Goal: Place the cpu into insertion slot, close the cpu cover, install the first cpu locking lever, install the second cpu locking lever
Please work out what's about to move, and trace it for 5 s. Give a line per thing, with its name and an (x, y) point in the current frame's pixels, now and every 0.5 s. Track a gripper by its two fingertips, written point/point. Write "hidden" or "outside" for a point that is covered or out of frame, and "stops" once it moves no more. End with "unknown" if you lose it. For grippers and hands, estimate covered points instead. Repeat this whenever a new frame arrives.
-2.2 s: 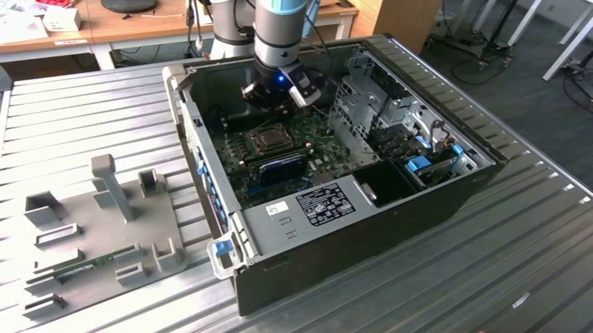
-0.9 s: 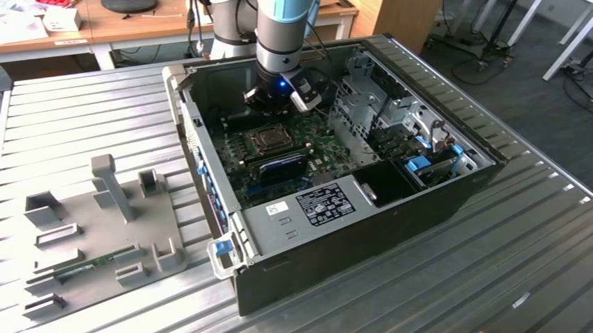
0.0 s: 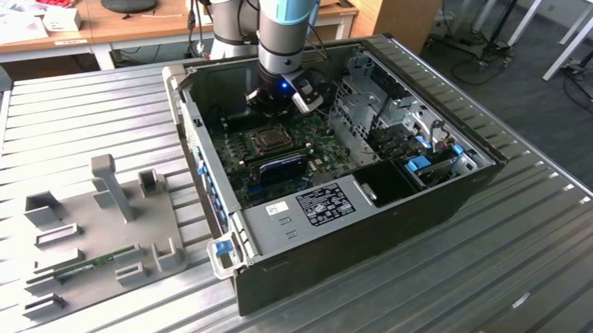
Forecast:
robot gripper: (276, 123)/(280, 122) (277, 122)/(280, 122) (277, 122)/(281, 121) (277, 121)/(281, 120) (277, 120)/(281, 119) (277, 118)/(281, 117) (277, 116)/(281, 115) (277, 114)/(281, 113) (277, 112)/(281, 111) stops

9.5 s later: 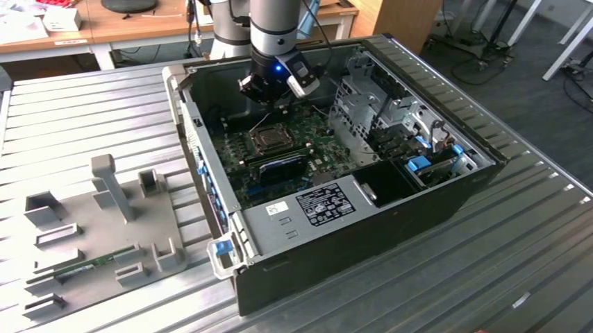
robot gripper: (271, 109)/(275, 108) (269, 110)/(272, 109) (266, 110)/(270, 110) (265, 111)/(268, 110) (263, 112)/(267, 111) stops

